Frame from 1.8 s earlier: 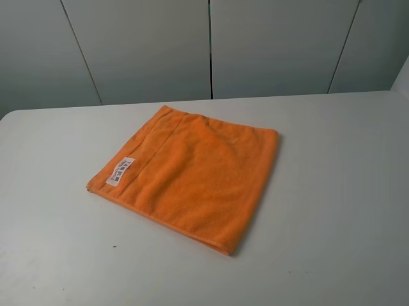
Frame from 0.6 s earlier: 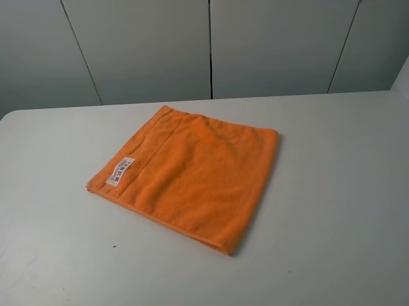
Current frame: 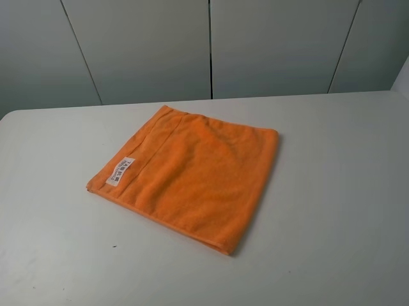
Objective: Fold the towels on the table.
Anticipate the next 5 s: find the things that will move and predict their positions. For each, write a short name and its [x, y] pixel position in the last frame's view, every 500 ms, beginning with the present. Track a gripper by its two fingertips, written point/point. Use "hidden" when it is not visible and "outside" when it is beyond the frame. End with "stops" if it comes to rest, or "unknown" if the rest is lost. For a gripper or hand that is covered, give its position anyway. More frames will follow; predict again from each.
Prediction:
left gripper: outside outside outside outside [67, 202]/[89, 165] [67, 209]/[93, 175] [69, 214]/[96, 181] [77, 214]/[100, 182] [84, 215]/[104, 183] [92, 202]/[103, 187] [99, 193]/[101, 190]
right gripper: outside outside outside outside [228, 259]/[239, 219] [204, 257]/[222, 220] [196, 253]/[216, 219] [198, 256]/[217, 222] [200, 259]/[218, 226] [208, 246]/[217, 230] [214, 237]/[216, 233]

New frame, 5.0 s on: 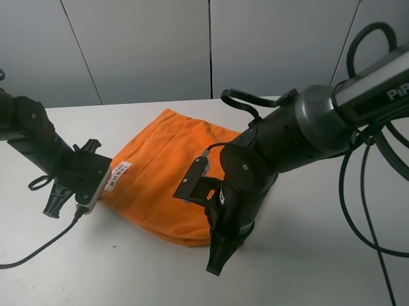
orange towel: [190, 178] [194, 175] [197, 165] [201, 156] [207, 144] [219, 133] [224, 130] [224, 136] stops
left gripper: [99, 193]/[102, 190] [104, 183]/[107, 180] [109, 164]/[112, 161] [115, 144]/[118, 141] [127, 119]/[130, 117] [149, 107]/[152, 104] [160, 105]/[163, 102] [164, 113]/[166, 110] [163, 117]/[165, 114] [166, 120]/[163, 109] [163, 123]/[157, 106]
right gripper: [214, 237]/[216, 233] [225, 226]/[227, 222] [246, 196]/[247, 192] [266, 167]/[266, 163] [279, 137]/[280, 133] [291, 116]/[292, 112] [285, 108]/[286, 104] [284, 118]/[284, 114] [280, 119]/[281, 114] [282, 126]/[281, 107] [278, 111]/[290, 89]

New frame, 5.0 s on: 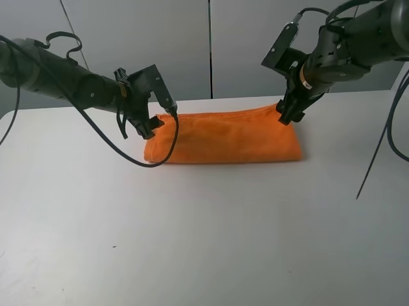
left gripper: [164, 123]/[158, 105] [156, 128]/[134, 119] [154, 138]/[123, 135] [158, 147]/[129, 146] [158, 147]/[129, 147] [158, 148]/[128, 148] [157, 149]/[128, 149] stops
right gripper: [278, 110]/[289, 88] [273, 114]/[302, 103] [267, 116]/[305, 113] [265, 120]/[302, 123] [270, 125]/[306, 131] [271, 126]/[306, 133] [272, 128]/[305, 135] [269, 129]/[300, 136] [252, 131]/[287, 136] [262, 140]/[271, 138] [259, 129]/[265, 126]

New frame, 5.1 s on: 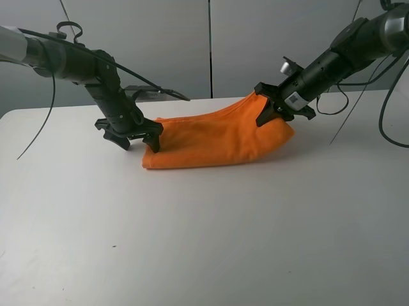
orange towel: [220, 136] [210, 136] [198, 135] [186, 136] [182, 139] [180, 142] [179, 142] [177, 142] [176, 142] stops
left gripper: [156, 152]/[127, 150] [155, 153]/[126, 151] [155, 154]/[126, 151] [155, 154]/[126, 151] [155, 154]/[126, 151] [155, 154]/[126, 151] [142, 133]/[111, 127] [114, 108]/[86, 100] [63, 80]/[47, 72] [12, 52]/[8, 44] outside
right gripper: [258, 126]/[263, 123] [237, 118]/[242, 116] [210, 113]/[215, 111] [182, 117]/[186, 115] [173, 122]/[177, 119] [168, 129]/[172, 126] [167, 130]/[172, 127] [178, 124]/[188, 122] [207, 108]/[232, 108] [236, 93]/[277, 95] [335, 99]/[381, 102]

